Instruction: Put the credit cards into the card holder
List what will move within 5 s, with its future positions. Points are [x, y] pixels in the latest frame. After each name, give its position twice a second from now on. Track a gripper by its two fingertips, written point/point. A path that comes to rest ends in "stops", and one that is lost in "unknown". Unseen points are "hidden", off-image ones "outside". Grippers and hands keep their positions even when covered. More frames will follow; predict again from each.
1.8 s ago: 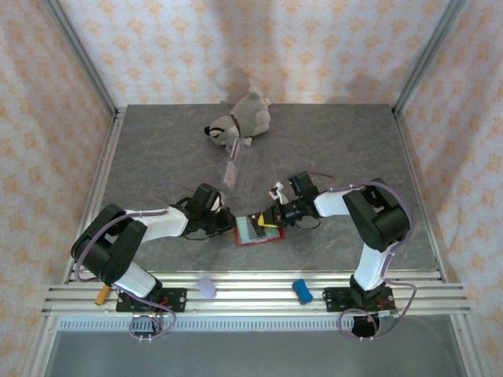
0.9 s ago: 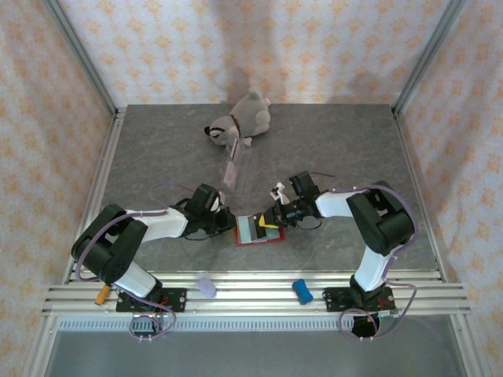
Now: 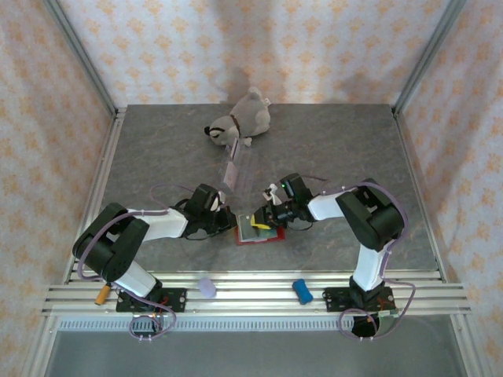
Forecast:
robot's left gripper: [236, 224]/[237, 223] [236, 224]/[237, 223] [236, 224]/[237, 223] [235, 223]/[236, 223] [217, 219]/[220, 218] [206, 186]/[215, 185] [213, 166]/[231, 168] [207, 161]/[233, 171] [203, 160]/[228, 172] [208, 159]/[219, 165] [213, 163]/[215, 164]
robot's right gripper: [251, 223]/[254, 225] [254, 224]/[259, 226] [260, 228]/[261, 228] [258, 229]/[258, 229] [263, 219]/[269, 219] [294, 202]/[315, 200] [308, 206]/[334, 206] stops

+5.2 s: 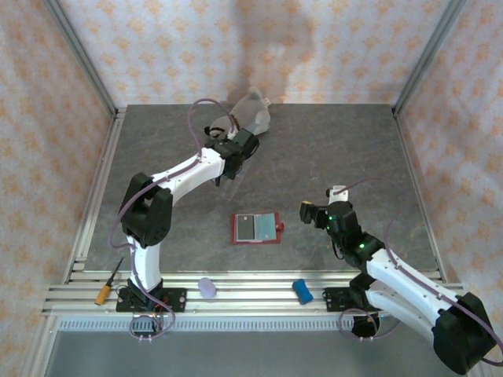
pale pink credit card: hidden hidden hidden hidden hidden hidden hidden [231, 195] [251, 232] stops
robot's left gripper: [216, 163]/[216, 163] [224, 167]/[224, 167] [223, 167]/[223, 167] [223, 167]/[223, 167] [224, 167]/[225, 167] [226, 169]/[226, 169] [223, 170]/[223, 170] [233, 190]/[233, 190] [250, 225]/[250, 225] stops
robot's right gripper: [307, 203]/[334, 203] [307, 203]/[334, 203] [285, 196]/[310, 196] [283, 200]/[307, 200] [285, 201]/[310, 202] [287, 201]/[313, 201] [288, 201]/[313, 202] [284, 216]/[306, 215] [277, 228]/[292, 229] [275, 231]/[285, 233] [274, 231]/[282, 232]

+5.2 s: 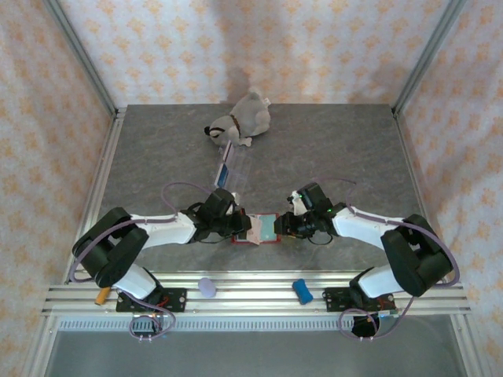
red card holder: [256, 229] [257, 228] [258, 228] [258, 228] [258, 227] [255, 226] [249, 226] [240, 226] [231, 229] stops
black credit card: [245, 228] [246, 228] [247, 228] [247, 228] [248, 227] [245, 227] [239, 226] [230, 226] [220, 229] stops
pale pink credit card: [253, 230] [256, 229] [257, 227] [256, 226] [258, 225] [255, 225] [249, 226] [240, 226] [229, 227] stops
robot's left gripper: [251, 225]/[251, 225] [254, 224]/[254, 224] [254, 222]/[254, 222] [253, 221]/[253, 221] [254, 220]/[254, 220] [255, 221]/[257, 220] [251, 221]/[258, 217] [236, 218]/[248, 213] [222, 222]/[233, 218] [211, 212]/[211, 212] [211, 221]/[211, 221]
robot's right gripper: [274, 230]/[282, 232] [274, 230]/[282, 232] [274, 231]/[283, 233] [274, 231]/[282, 233] [273, 232]/[280, 234] [272, 233]/[279, 235] [275, 228]/[286, 229] [269, 222]/[285, 223] [262, 224]/[277, 223] [241, 224]/[266, 219] [229, 226]/[254, 218]

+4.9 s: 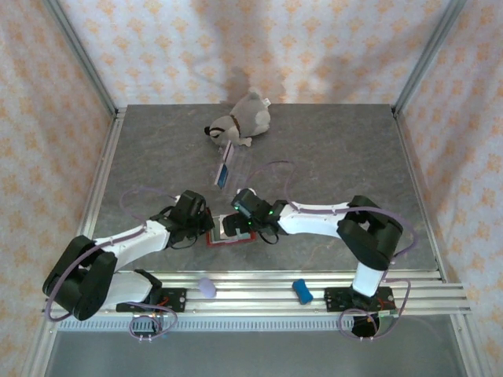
pale pink credit card: [228, 228] [230, 228] [233, 228] [233, 228] [236, 227] [240, 227] [241, 227] stops
robot's left gripper: [210, 222]/[211, 222] [211, 221]/[211, 221] [213, 219]/[213, 219] [214, 219]/[214, 219] [214, 219]/[214, 219] [213, 220]/[214, 219] [213, 219]/[213, 219] [221, 222]/[221, 222] stops
robot's right gripper: [230, 225]/[255, 218] [227, 227]/[252, 216] [232, 226]/[257, 215] [232, 225]/[256, 213] [233, 226]/[258, 214] [239, 226]/[264, 215] [231, 220]/[257, 210] [233, 219]/[258, 210] [238, 217]/[264, 210] [234, 220]/[260, 212] [245, 224]/[270, 215]

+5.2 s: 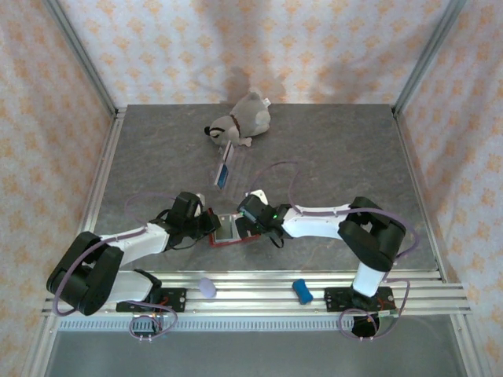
pale pink credit card: [244, 226] [243, 227] [243, 227] [243, 227] [242, 227] [237, 227] [233, 229] [229, 231] hidden hidden hidden
robot's left gripper: [219, 223]/[219, 223] [218, 224]/[219, 224] [219, 224]/[219, 224] [208, 217]/[216, 214] [203, 232]/[213, 228] [203, 236]/[217, 228] [206, 232]/[216, 227] [226, 222]/[234, 218] [236, 223]/[245, 219] [236, 223]/[243, 220] [236, 224]/[241, 221]
robot's right gripper: [244, 224]/[270, 216] [239, 230]/[264, 220] [240, 229]/[264, 219] [248, 221]/[267, 216] [254, 224]/[260, 222] [249, 226]/[249, 226] [244, 231]/[244, 231] [240, 231]/[240, 231] [244, 230]/[244, 230] [257, 227]/[257, 227] [254, 228]/[266, 227]

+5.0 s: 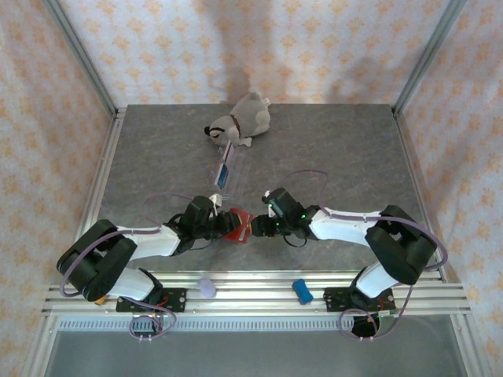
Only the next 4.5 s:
robot's left gripper: [236, 224]/[241, 221] [230, 224]/[235, 221] [218, 230]/[225, 227] [224, 231]/[231, 228] [229, 234]/[235, 232] [230, 234]/[237, 232] stops
robot's right gripper: [254, 228]/[265, 226] [242, 224]/[257, 221] [253, 219]/[262, 218] [256, 220]/[256, 220] [255, 220]/[266, 219] [264, 221]/[266, 221] [256, 219]/[256, 219] [247, 223]/[247, 223] stops

